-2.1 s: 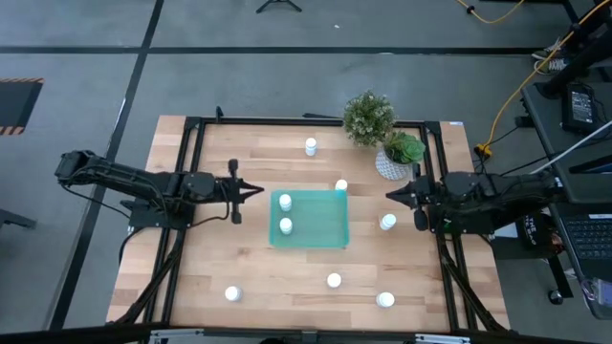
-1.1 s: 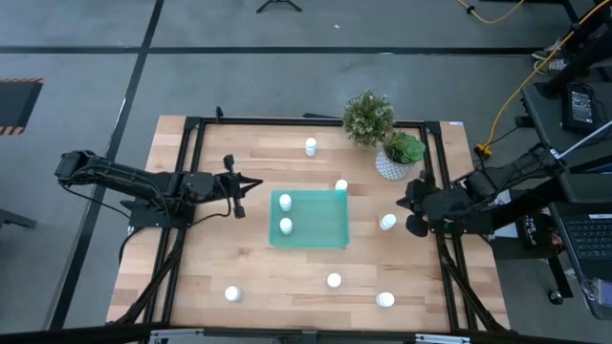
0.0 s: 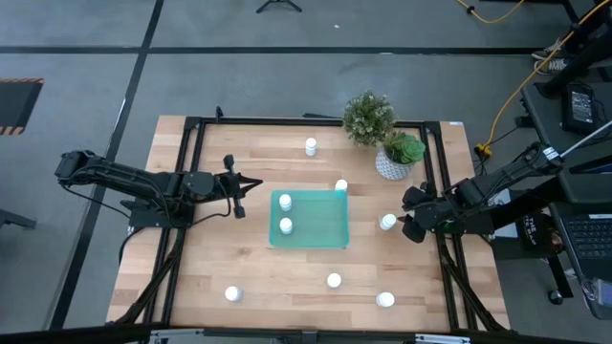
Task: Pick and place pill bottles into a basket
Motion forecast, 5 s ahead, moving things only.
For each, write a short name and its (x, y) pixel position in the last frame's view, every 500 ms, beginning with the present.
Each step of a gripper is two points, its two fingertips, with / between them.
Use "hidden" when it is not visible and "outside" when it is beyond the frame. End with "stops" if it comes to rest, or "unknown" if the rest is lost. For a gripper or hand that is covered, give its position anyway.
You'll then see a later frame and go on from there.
white pill bottle: (387, 222) (387, 221) (385, 221) (383, 223) (383, 223) (380, 220) (370, 212) (358, 205) (339, 205) (324, 202) (314, 202)
robot's right gripper: (398, 220)/(403, 209) (394, 225)/(400, 212) (387, 230)/(391, 215) (383, 228)/(387, 214) (383, 226)/(386, 215) (380, 226)/(383, 217) (377, 221)/(379, 212) (363, 210)/(364, 199) (341, 210)/(341, 200) (323, 208)/(322, 199) (316, 209)/(315, 200)

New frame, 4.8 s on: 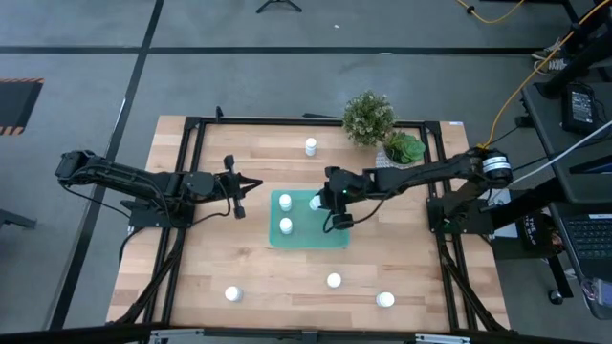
robot's right gripper: (319, 207)/(318, 197) (311, 207)/(310, 198) (308, 208)/(306, 199) (308, 205)/(307, 196) (308, 207)/(306, 195) (307, 200)/(306, 187) (312, 198)/(311, 184) (336, 199)/(337, 190) (344, 220)/(344, 218) (348, 226)/(348, 226) (357, 217)/(357, 217)

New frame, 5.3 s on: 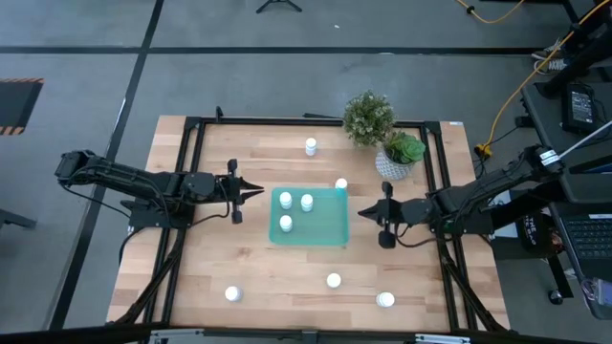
robot's right gripper: (359, 215)/(359, 215) (361, 234)/(361, 234) (362, 259)/(362, 259) (358, 263)/(358, 262) (359, 266)/(356, 260) (361, 271)/(354, 255) (356, 275)/(349, 259) (342, 285)/(336, 268) (339, 287)/(332, 271) stops

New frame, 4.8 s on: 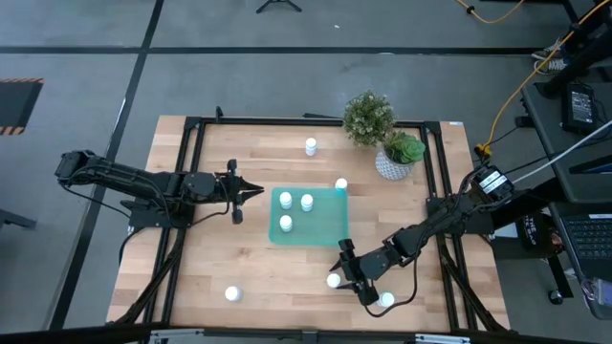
white pill bottle: (334, 280) (334, 281) (334, 282) (335, 283) (339, 280) (341, 261) (327, 246) (315, 237) (311, 222) stops
robot's right gripper: (337, 289)/(331, 272) (334, 293)/(327, 277) (335, 292)/(328, 276) (334, 289)/(330, 279) (339, 290)/(334, 280) (343, 271)/(337, 261) (327, 257)/(323, 247) (309, 241)/(307, 231) (307, 226)/(307, 216) stops

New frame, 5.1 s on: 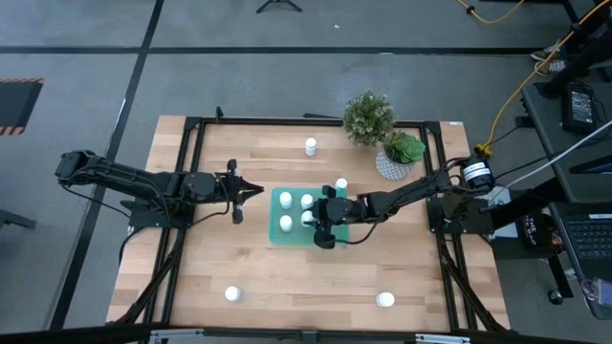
robot's right gripper: (305, 223)/(306, 213) (305, 223)/(306, 214) (303, 224)/(304, 216) (303, 228)/(303, 217) (302, 227)/(303, 217) (302, 228)/(303, 216) (301, 228)/(302, 216) (301, 227)/(301, 213) (317, 210)/(318, 198) (345, 205)/(346, 201) (358, 203)/(358, 202)

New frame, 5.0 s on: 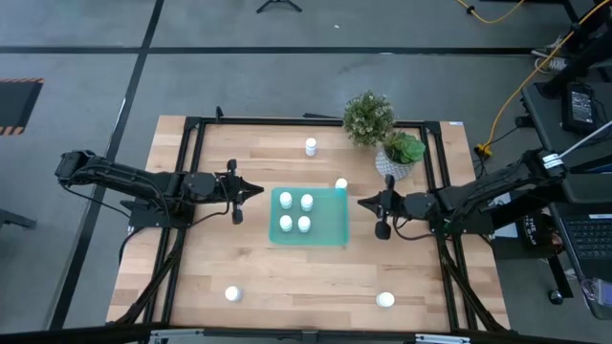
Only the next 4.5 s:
robot's left gripper: (264, 189)/(264, 190) (264, 189)/(264, 190) (263, 184)/(263, 186) (263, 178)/(264, 181) (264, 183)/(264, 186) (261, 175)/(261, 178) stops
robot's right gripper: (358, 203)/(358, 202) (358, 203)/(358, 202) (356, 192)/(356, 191) (353, 180)/(353, 179) (348, 183)/(348, 183) (346, 177)/(347, 177) (339, 180)/(340, 179) (335, 179)/(343, 174) (338, 181)/(356, 174) (334, 185)/(351, 181)

